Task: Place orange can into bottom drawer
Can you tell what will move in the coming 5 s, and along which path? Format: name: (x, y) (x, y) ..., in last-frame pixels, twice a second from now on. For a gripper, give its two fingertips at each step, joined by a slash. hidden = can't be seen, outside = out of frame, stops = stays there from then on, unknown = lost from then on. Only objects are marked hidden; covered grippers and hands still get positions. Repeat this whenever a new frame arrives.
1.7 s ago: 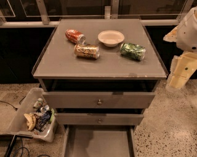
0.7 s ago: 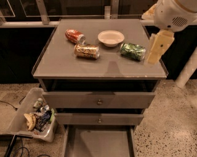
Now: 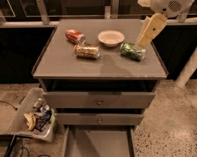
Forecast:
robot gripper: (139, 49)/(138, 40) (131, 50)/(131, 41) (120, 50)/(120, 42) (108, 53)/(108, 44) (101, 59)/(102, 49) (96, 59)/(97, 48) (91, 58)/(92, 47) (87, 59)/(89, 47) (85, 60)/(88, 48) (84, 60)/(87, 49) (86, 57)/(87, 48)

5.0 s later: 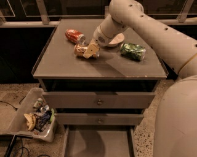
orange can: (87, 51) (87, 51) (86, 51) (87, 49) (93, 45) (102, 46) (116, 64) (125, 78) (118, 88) (109, 102) (106, 113)
robot gripper: (86, 57)/(87, 48) (86, 57)/(88, 48) (85, 56)/(87, 48) (86, 55)/(87, 46) (92, 52)/(93, 41) (102, 54)/(103, 40) (116, 73)/(116, 56) (125, 89)/(125, 69) (118, 99)/(120, 80) (110, 113)/(113, 94) (106, 123)/(109, 105)

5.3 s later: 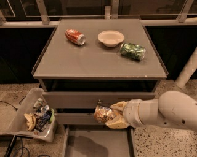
orange can: (107, 115) (114, 113) (116, 113) (114, 115) (109, 121) (107, 125) (106, 128) (104, 131) (103, 136) (102, 142) (104, 148)
robot gripper: (107, 125)/(110, 107) (113, 121)/(117, 106) (115, 121)/(119, 107) (113, 123)/(118, 109) (109, 128)/(113, 115) (107, 132)/(111, 119) (106, 135)/(109, 122) (105, 138)/(108, 125) (103, 143)/(107, 131) (103, 149)/(106, 137) (103, 155)/(108, 144)

